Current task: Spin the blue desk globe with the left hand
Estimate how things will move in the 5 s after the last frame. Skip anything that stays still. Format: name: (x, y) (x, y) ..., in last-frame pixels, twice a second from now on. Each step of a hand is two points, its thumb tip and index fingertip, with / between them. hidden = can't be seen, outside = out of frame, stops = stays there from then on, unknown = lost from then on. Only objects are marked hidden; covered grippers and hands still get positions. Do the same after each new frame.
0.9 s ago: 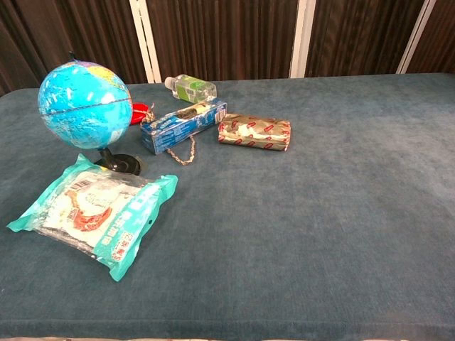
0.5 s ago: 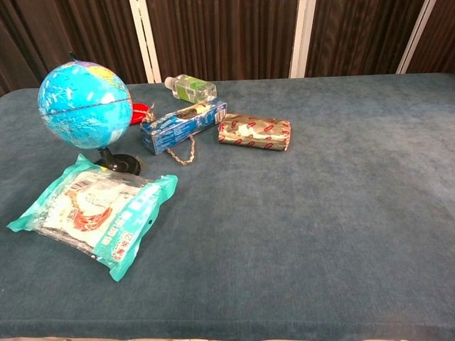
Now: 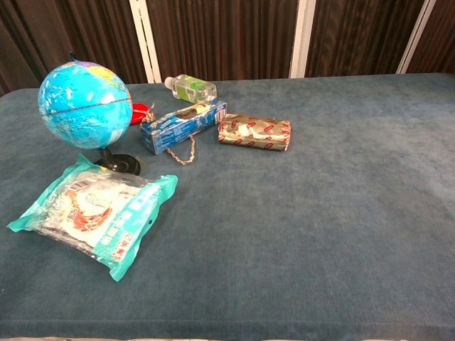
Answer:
blue desk globe: (88, 111) (88, 111) (89, 110) (91, 108) (97, 105) (102, 105) (93, 109) (89, 111) (89, 111) (89, 110) (95, 105)
left robot hand: outside (52, 91)/(31, 36) (62, 92)/(40, 41) (64, 93)/(41, 45) (57, 95)/(35, 49) (53, 94)/(32, 52) (41, 86)/(18, 38) (32, 71)/(9, 17) (71, 81)/(49, 26) (76, 85)/(52, 33) (65, 90)/(41, 40)

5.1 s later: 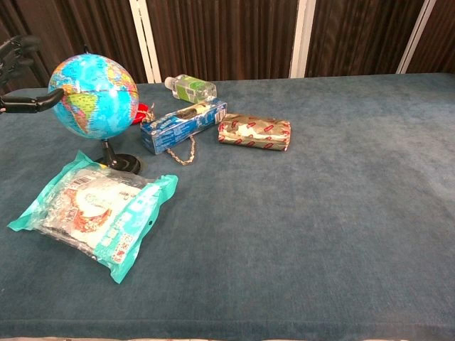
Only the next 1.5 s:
blue desk globe: (96, 104) (99, 104) (94, 109) (88, 110)
left robot hand: (63, 91)/(39, 42) (51, 94)/(28, 45) (45, 97)/(23, 50) (12, 92)/(0, 46)

